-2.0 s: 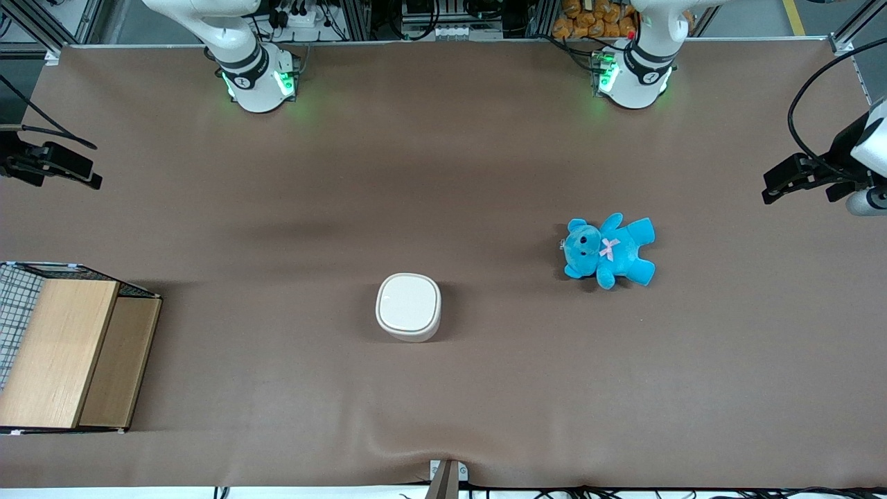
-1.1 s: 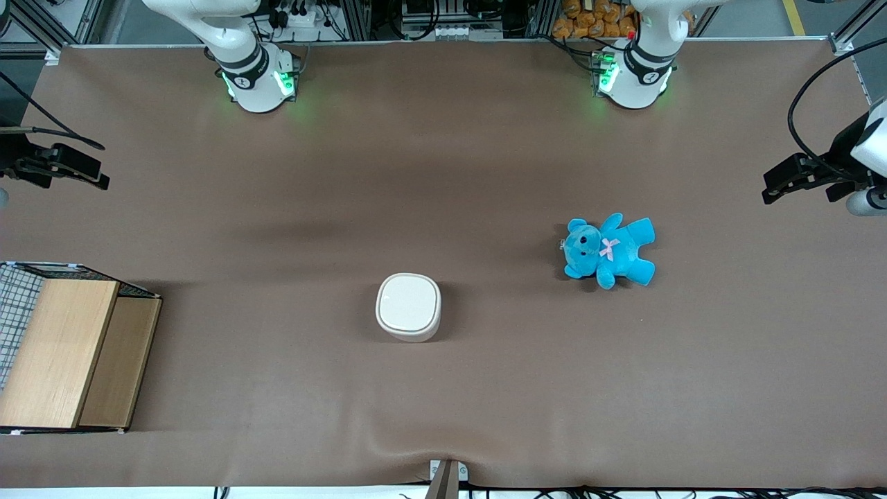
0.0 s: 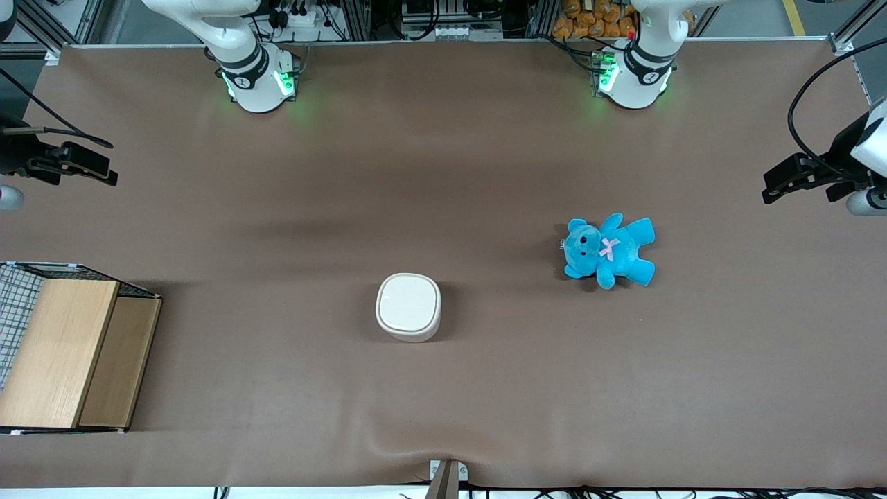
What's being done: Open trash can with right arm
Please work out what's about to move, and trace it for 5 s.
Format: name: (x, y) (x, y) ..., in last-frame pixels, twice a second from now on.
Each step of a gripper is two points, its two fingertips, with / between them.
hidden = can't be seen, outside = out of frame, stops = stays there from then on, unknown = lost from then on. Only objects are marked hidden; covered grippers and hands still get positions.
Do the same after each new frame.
gripper: (57, 178)/(112, 179) (70, 179)/(125, 178) (84, 180)/(134, 179) (151, 192)/(176, 194) (222, 243)/(228, 243) (285, 260)/(285, 260) (335, 271)/(335, 271) (360, 288)/(360, 288) (366, 298)/(367, 298) (378, 296)/(379, 296) (383, 294)/(383, 294)

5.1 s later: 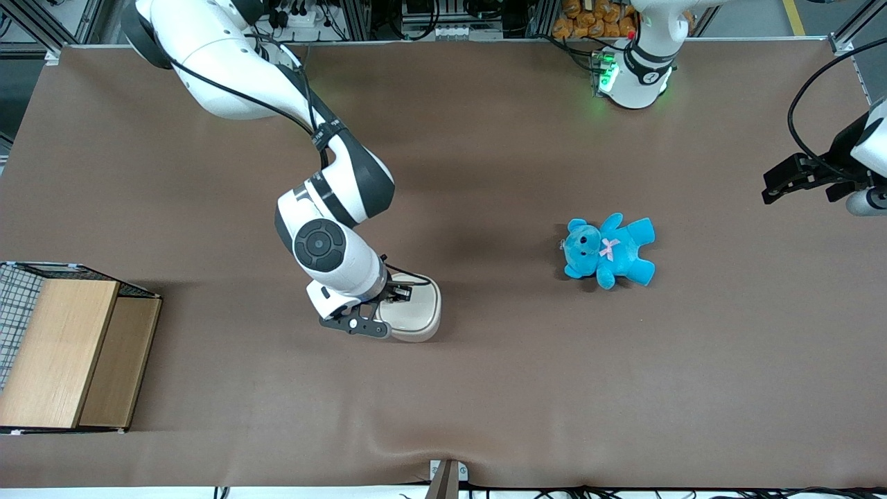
gripper: (383, 293)/(384, 293) (382, 294)/(383, 294) (382, 294)/(383, 294) (382, 295)/(382, 295) (382, 283)/(382, 284) (398, 278)/(399, 278) (381, 266)/(393, 272) (299, 244)/(340, 264) (194, 215)/(244, 233) (112, 197)/(169, 206) (73, 169)/(132, 177)

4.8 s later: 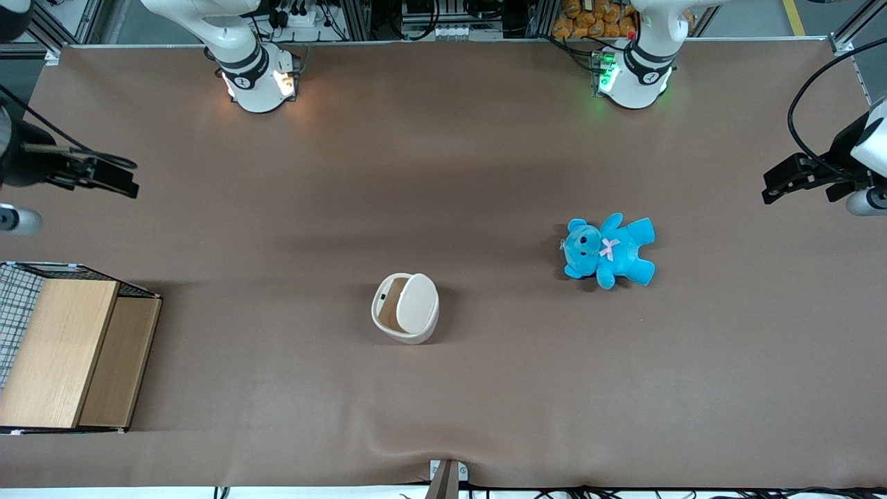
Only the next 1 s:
gripper: (77, 183)/(136, 191) (67, 152)/(126, 159) (53, 155)/(112, 160)

